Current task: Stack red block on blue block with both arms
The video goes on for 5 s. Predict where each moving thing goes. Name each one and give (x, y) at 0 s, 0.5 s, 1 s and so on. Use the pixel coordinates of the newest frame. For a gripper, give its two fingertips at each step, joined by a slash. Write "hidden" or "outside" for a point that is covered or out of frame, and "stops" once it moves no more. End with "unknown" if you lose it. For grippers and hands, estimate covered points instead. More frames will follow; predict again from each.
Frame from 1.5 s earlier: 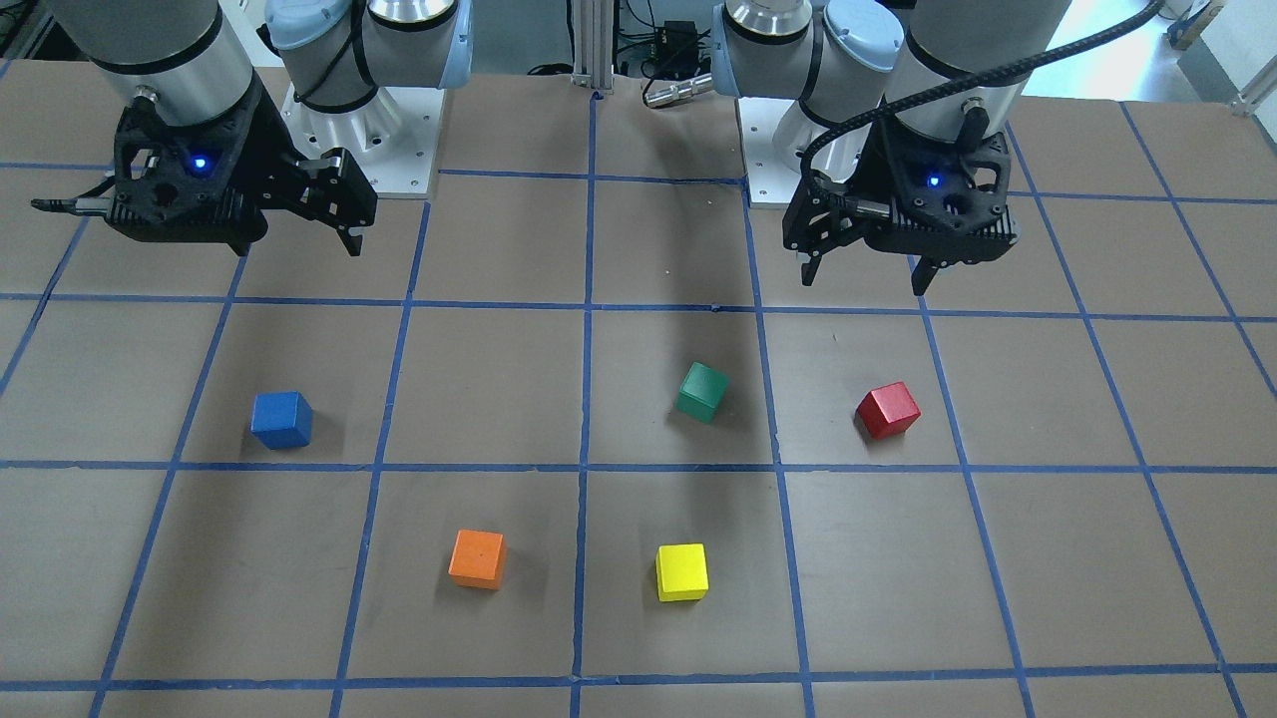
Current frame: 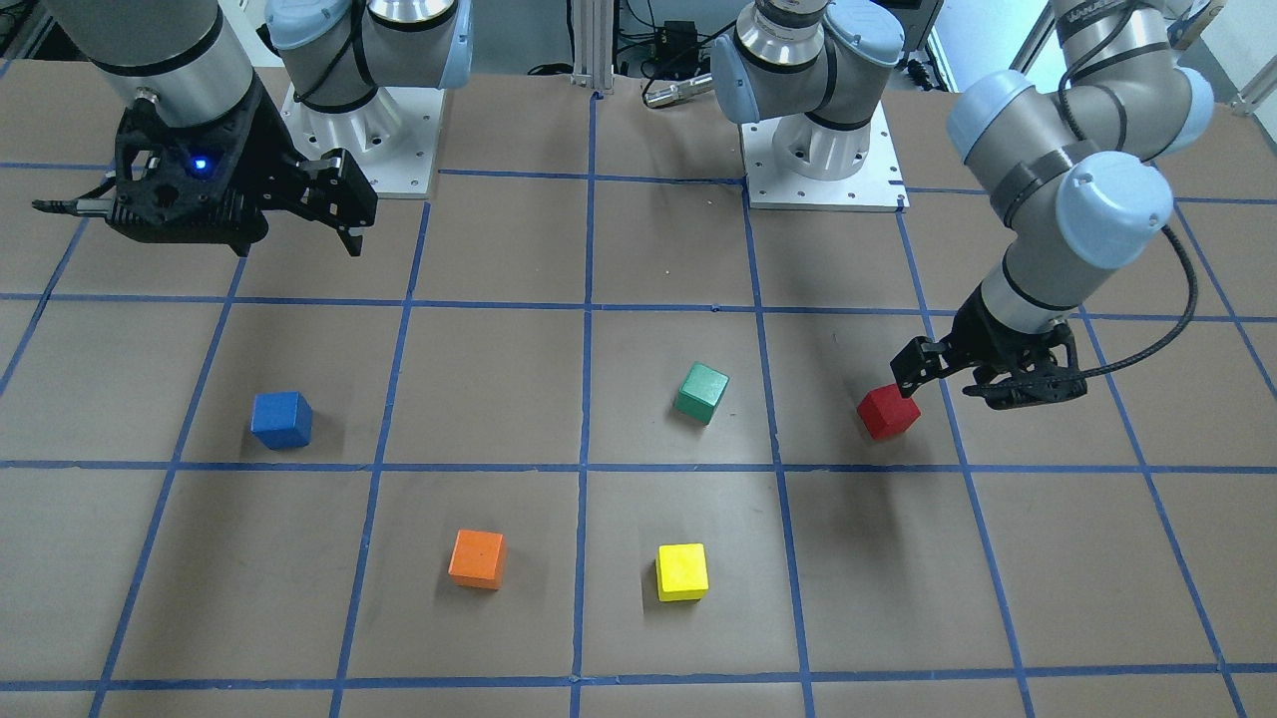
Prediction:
red block: (888, 411) (888, 411) (835, 411) (776, 411) (717, 411) (631, 436) (597, 458) (587, 471) stops
robot's left gripper: (975, 380)/(905, 390) (931, 391)/(868, 401) (912, 402)/(861, 410) (890, 417)/(851, 419) (763, 410)/(720, 405) (651, 424)/(607, 422) (609, 462)/(566, 462) (631, 465)/(560, 467) (727, 441)/(643, 439) (877, 347)/(782, 339) (949, 278)/(848, 269)
robot's right gripper: (355, 249)/(253, 250) (355, 249)/(253, 249) (356, 249)/(253, 249) (352, 252)/(251, 251) (353, 249)/(251, 248) (353, 248)/(252, 248) (352, 249)/(252, 248) (347, 251)/(246, 250) (358, 257)/(261, 255) (376, 284)/(281, 283) (477, 354)/(387, 360)

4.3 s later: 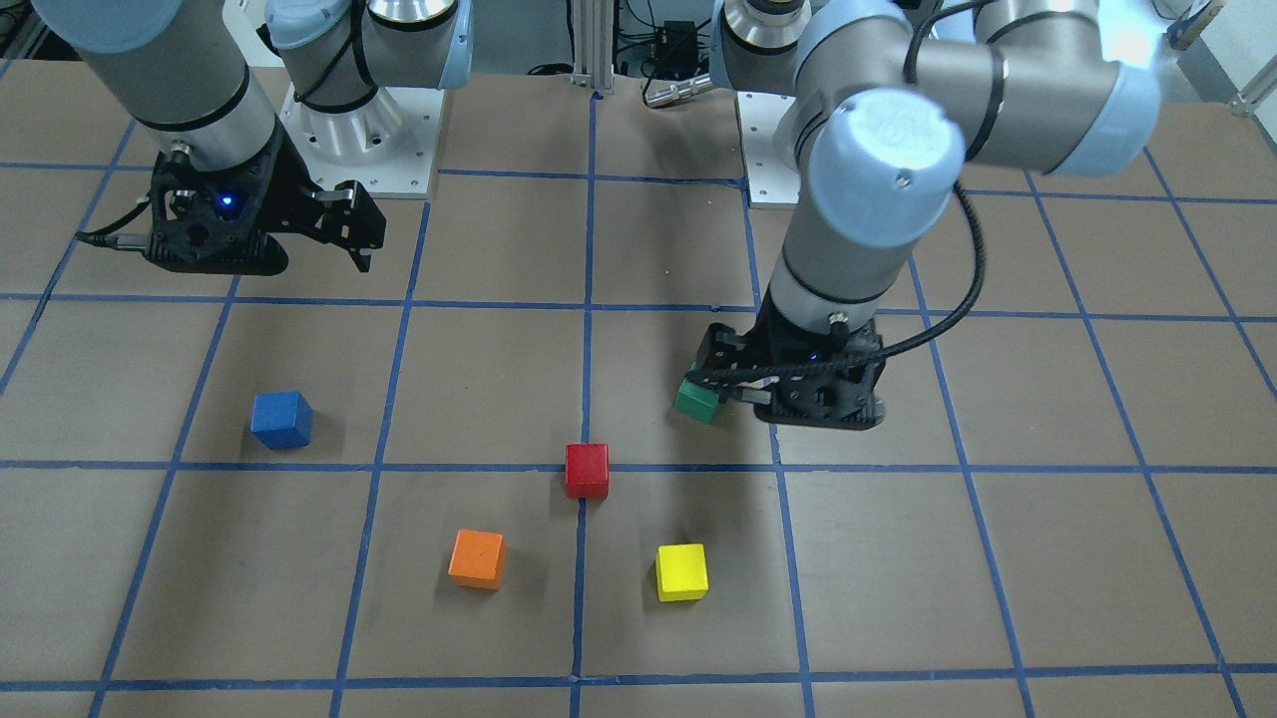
red block: (587, 471) (587, 471) (587, 471) (587, 471) (587, 471) (587, 471) (585, 469) (579, 462) (537, 446) (394, 406) (276, 380)
robot's left gripper: (820, 398)/(730, 391) (935, 288)/(836, 278) (947, 285)/(847, 275) stops
robot's right gripper: (365, 267)/(271, 265) (425, 324)/(331, 329) (526, 383)/(439, 390) (574, 410)/(493, 417) (606, 431)/(530, 438) (624, 445)/(552, 454) (625, 452)/(558, 462) (613, 456)/(571, 463) (575, 436)/(528, 441) (423, 382)/(369, 383) (308, 369)/(254, 370)

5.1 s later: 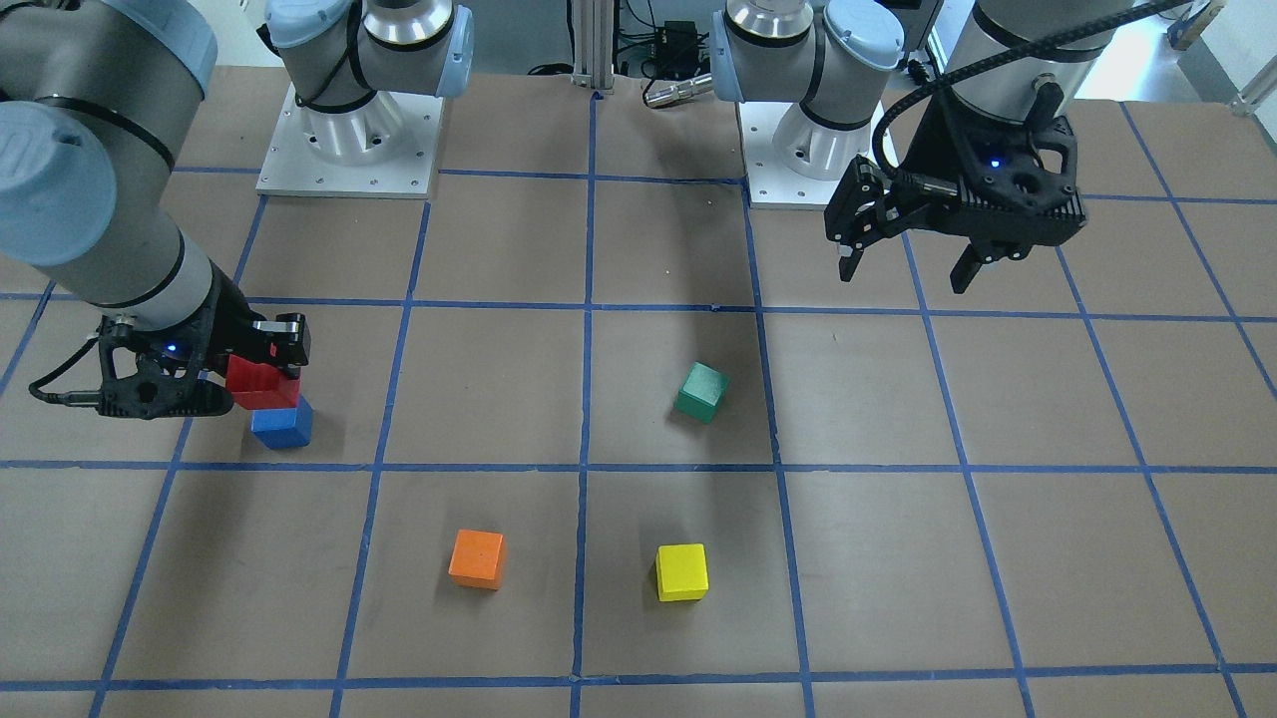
red block: (261, 381) (244, 397) (245, 402) (256, 400) stops
robot's right gripper: (295, 370)/(242, 372) (267, 390)/(217, 395) (273, 395)/(225, 400) (285, 391)/(239, 396) (289, 391)/(243, 396) (290, 390)/(239, 396) (292, 387)/(216, 395) (267, 345)/(175, 351) (317, 282)/(214, 282) (361, 265)/(261, 268) (353, 260)/(253, 262)

